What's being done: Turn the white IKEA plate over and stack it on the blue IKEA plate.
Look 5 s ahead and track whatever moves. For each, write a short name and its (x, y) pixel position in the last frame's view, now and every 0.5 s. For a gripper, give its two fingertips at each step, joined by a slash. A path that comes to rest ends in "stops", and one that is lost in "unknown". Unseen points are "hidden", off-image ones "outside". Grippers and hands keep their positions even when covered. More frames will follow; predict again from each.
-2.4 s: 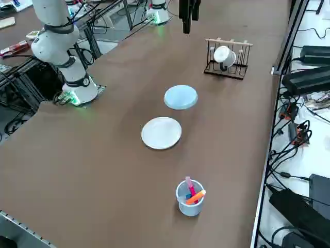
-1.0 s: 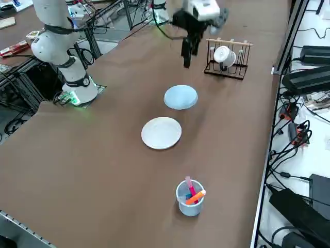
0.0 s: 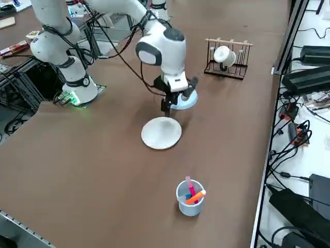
white plate: (161, 133) (161, 133) (161, 133) (163, 129) (166, 123) (171, 111) (184, 79) (192, 58) (195, 47) (192, 59) (189, 70)
gripper: (167, 116)/(176, 104) (167, 123)/(174, 111) (167, 123)/(173, 114) (168, 122)/(170, 118) (170, 115)/(170, 115) (176, 97)/(176, 97) (188, 62)/(188, 61) (197, 35)/(197, 35) (194, 28)/(194, 27) (185, 53)/(185, 52) (184, 56)/(184, 56)

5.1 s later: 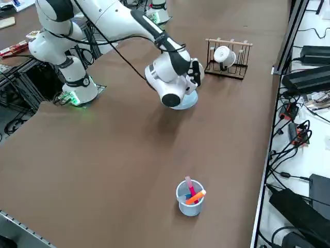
white plate: (189, 73) (186, 79) (183, 87) (182, 93) (182, 95) hidden hidden hidden (180, 97) stops
gripper: (184, 58)/(184, 58) (179, 66)/(179, 66) (176, 75)/(176, 75) (173, 86)/(172, 83) (178, 104)/(173, 87) (182, 109)/(176, 91) (190, 97)/(187, 77) (195, 80)/(198, 66) (183, 96)/(187, 83) (181, 90)/(188, 79) (180, 93)/(187, 83)

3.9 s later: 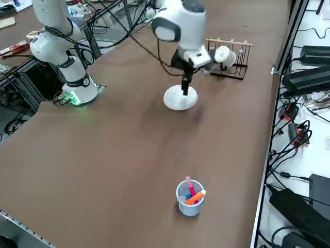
gripper: (186, 94)/(190, 81) (181, 91)/(187, 80) (180, 93)/(187, 82) (180, 94)/(187, 83) (179, 95)/(186, 85) (179, 95)/(186, 85) (179, 93)/(186, 83) (179, 92)/(186, 82) (178, 92)/(186, 82) (180, 91)/(187, 81) (184, 90)/(192, 79)

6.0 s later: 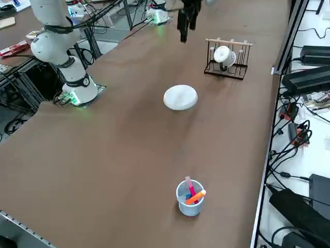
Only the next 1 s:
gripper: (183, 42)/(193, 30) (176, 30)/(187, 18) (175, 33)/(186, 20)

